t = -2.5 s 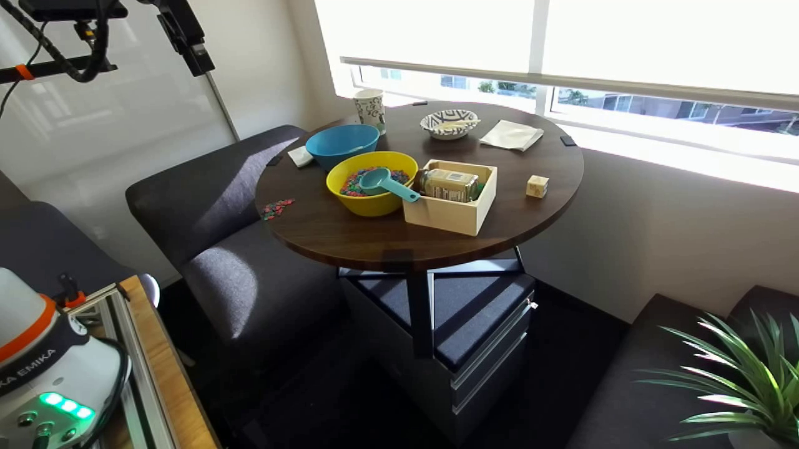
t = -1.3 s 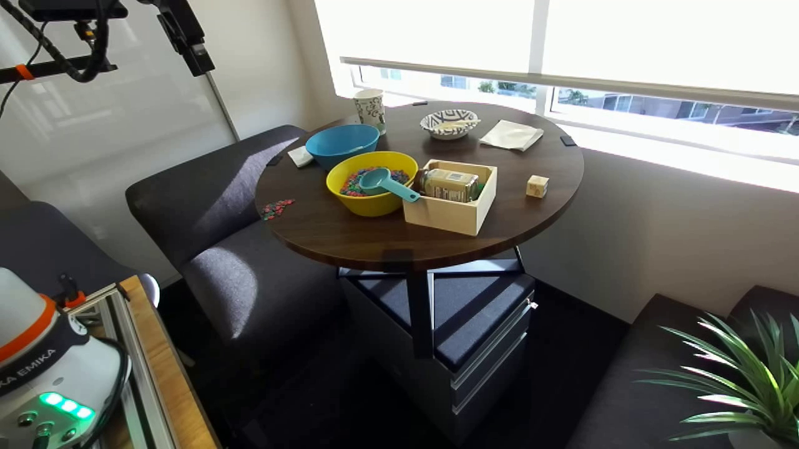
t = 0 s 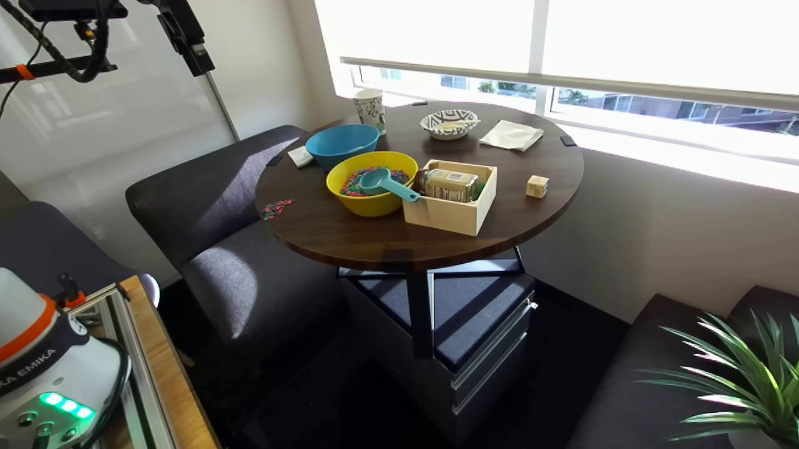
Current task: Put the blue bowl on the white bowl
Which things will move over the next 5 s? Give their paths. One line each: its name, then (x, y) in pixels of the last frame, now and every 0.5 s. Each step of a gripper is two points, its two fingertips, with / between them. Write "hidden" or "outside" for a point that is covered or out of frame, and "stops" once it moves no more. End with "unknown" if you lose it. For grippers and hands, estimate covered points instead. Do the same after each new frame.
gripper: (210, 70)/(201, 75) (210, 70)/(201, 75) (210, 70)/(201, 75) (210, 70)/(201, 75) (215, 73)/(209, 74) (233, 107)/(236, 92) (236, 115)/(241, 97) (257, 115)/(270, 96) (270, 120)/(286, 100) stops

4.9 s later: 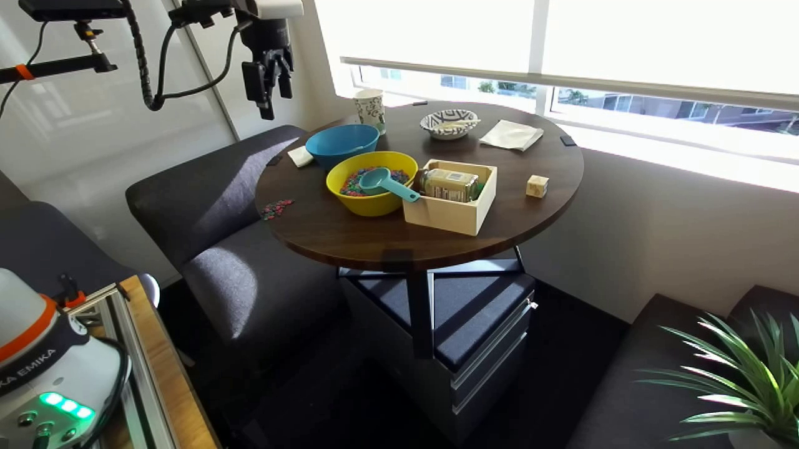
gripper: (269, 119)/(286, 100) (280, 122)/(300, 101) (291, 121)/(313, 100) (290, 121)/(313, 100) (292, 121)/(314, 100) (333, 107)/(355, 84) (325, 124)/(346, 104) (302, 133)/(327, 116) (300, 138)/(322, 119) (299, 144)/(316, 123) (305, 151)/(316, 129)

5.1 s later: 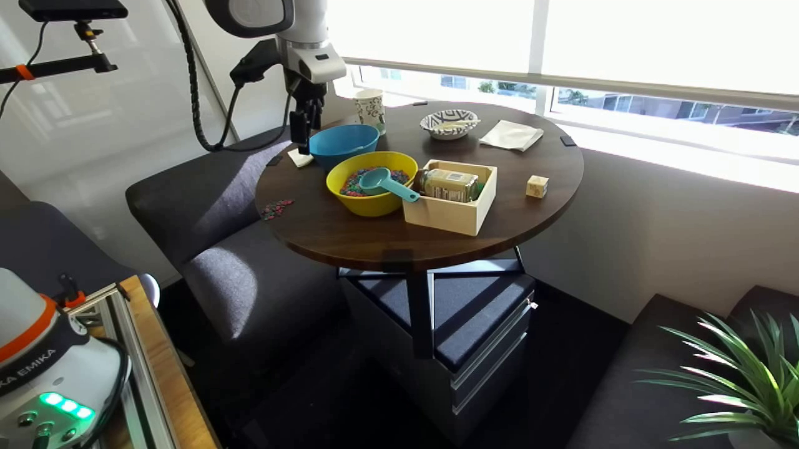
blue bowl: (342, 147) (342, 147) (342, 147) (342, 147) (342, 147) (343, 146) (344, 144) (348, 138) (350, 108) (371, 76) (398, 58)
gripper: (305, 154)/(315, 131) (303, 165)/(311, 143) (302, 165)/(310, 142) (301, 175)/(308, 151) (312, 168)/(319, 142) (329, 169)/(335, 146) (335, 169)/(337, 161) (338, 161)/(339, 159) (336, 132)/(337, 130) (352, 110)/(352, 108) (390, 67)/(391, 65)

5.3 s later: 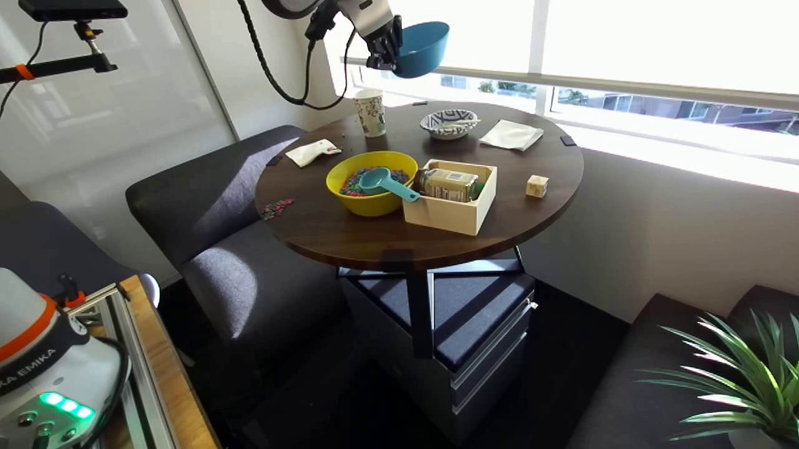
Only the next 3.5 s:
blue bowl: (413, 50) (423, 71) (435, 83) (441, 92) (445, 102) (449, 112) stops
gripper: (398, 74)/(399, 72) (402, 94)/(403, 92) (418, 103)/(419, 101) (425, 119)/(426, 117) (429, 122)/(430, 120) (430, 133)/(435, 128) (420, 129)/(435, 111) (406, 102)/(421, 75)

